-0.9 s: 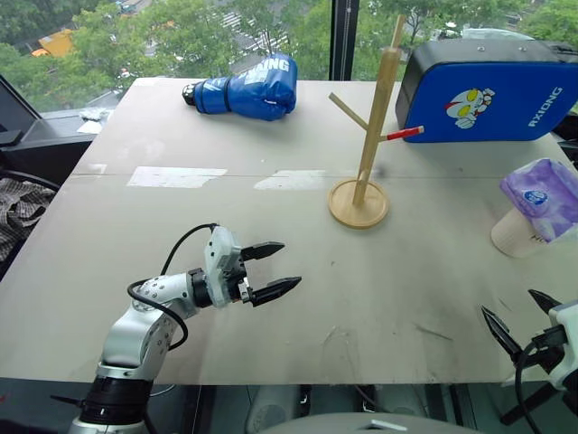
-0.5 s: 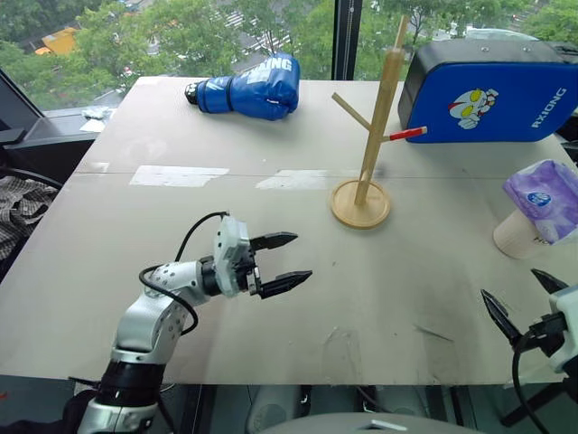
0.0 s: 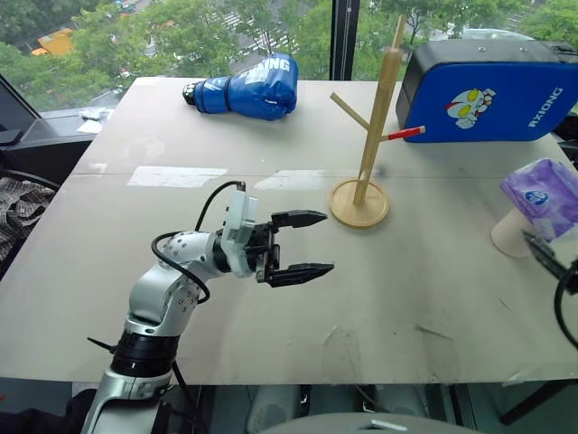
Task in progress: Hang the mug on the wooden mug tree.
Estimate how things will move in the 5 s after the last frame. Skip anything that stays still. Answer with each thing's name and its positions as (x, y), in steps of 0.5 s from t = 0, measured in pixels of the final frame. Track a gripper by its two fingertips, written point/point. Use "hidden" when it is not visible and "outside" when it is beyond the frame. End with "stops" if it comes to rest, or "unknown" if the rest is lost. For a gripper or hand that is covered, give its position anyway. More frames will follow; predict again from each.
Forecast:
purple tissue pack: (546, 199) (546, 199) (548, 198) (548, 198) (548, 197) (553, 189) (565, 170) hidden (576, 297) stops
pale pink mug: (530, 224) (530, 224) (530, 224) (530, 224) (530, 224) (530, 224) (530, 224) (530, 224) (530, 224) (530, 224) (516, 216)
left gripper: (327, 216)/(334, 266) (329, 224)/(341, 276) (329, 219)/(343, 272) (330, 214)/(344, 267) (329, 213)/(343, 264) (329, 213)/(344, 264) (328, 214)/(343, 265) (327, 214)/(342, 265) (328, 211)/(343, 261) (325, 210)/(340, 260) (319, 207)/(336, 255)
right gripper: (521, 231)/(574, 220) (517, 213)/(553, 199) (537, 223)/(555, 198) (551, 220)/(551, 187) (544, 217)/(559, 199) (544, 213)/(558, 201) (558, 202)/(567, 192) outside outside (553, 241)/(575, 230) (535, 230)/(547, 222)

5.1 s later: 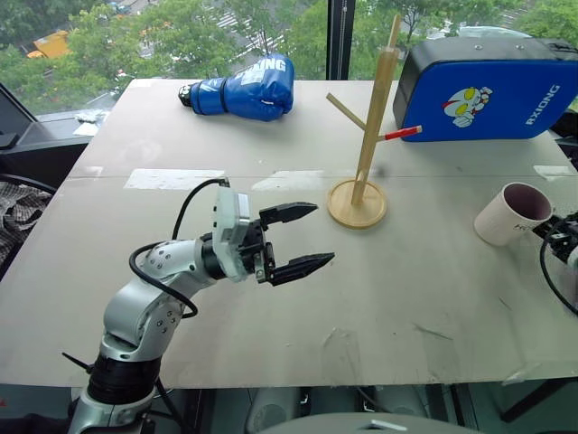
pale pink mug: (513, 214) (499, 219) (479, 206) (467, 200) (464, 205) (461, 210) (448, 191) (425, 158) (405, 152) (394, 165) (388, 171)
left gripper: (318, 206)/(335, 254) (319, 205)/(336, 254) (318, 206)/(335, 253) (316, 208)/(334, 253) (314, 209)/(331, 254) (311, 211)/(329, 254) (296, 209)/(316, 253) (279, 208)/(302, 251) (269, 208)/(293, 251) (263, 209)/(285, 251) (254, 212)/(276, 253)
right gripper: (530, 227)/(540, 221) (521, 229)/(529, 222) (502, 212)/(509, 207) (489, 206)/(499, 199) (484, 214)/(493, 206) (479, 222)/(488, 212) (465, 185)/(472, 176) (442, 128)/(446, 122) (433, 121)/(441, 108) (452, 151)/(468, 121) (478, 189)/(501, 156)

